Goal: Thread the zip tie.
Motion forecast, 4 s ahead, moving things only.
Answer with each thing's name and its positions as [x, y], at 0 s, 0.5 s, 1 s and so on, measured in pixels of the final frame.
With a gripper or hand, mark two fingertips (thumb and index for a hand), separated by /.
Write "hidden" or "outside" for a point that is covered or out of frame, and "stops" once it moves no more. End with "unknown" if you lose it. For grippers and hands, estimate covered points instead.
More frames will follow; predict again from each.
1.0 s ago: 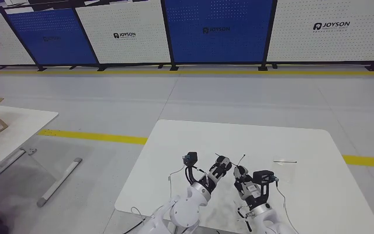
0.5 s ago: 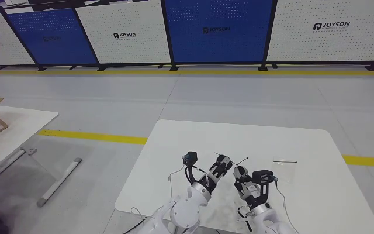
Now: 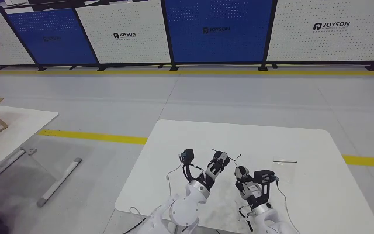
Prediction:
black zip tie: [228, 157] [225, 155] [225, 155] [222, 153] [217, 151] [213, 148] [210, 149] [202, 148] [195, 146]
white zip tie: [237, 166] [236, 165] [236, 166] [233, 164] [227, 160] [221, 156] [218, 157] [210, 154] [203, 152]
robot's left gripper: [226, 152]/[226, 152] [224, 150]/[225, 150] [225, 151]/[225, 151] [228, 153]/[228, 152] [227, 152]/[228, 152] [214, 145]/[214, 145] [211, 146]/[211, 146] [195, 143]/[195, 143] [195, 143]/[196, 143]
robot's right gripper: [236, 167]/[236, 167] [235, 168]/[235, 168] [235, 168]/[235, 168] [234, 168]/[234, 168] [234, 168]/[235, 168] [256, 164]/[273, 168] [257, 165]/[275, 169] [257, 165]/[275, 169] [275, 161]/[287, 167]

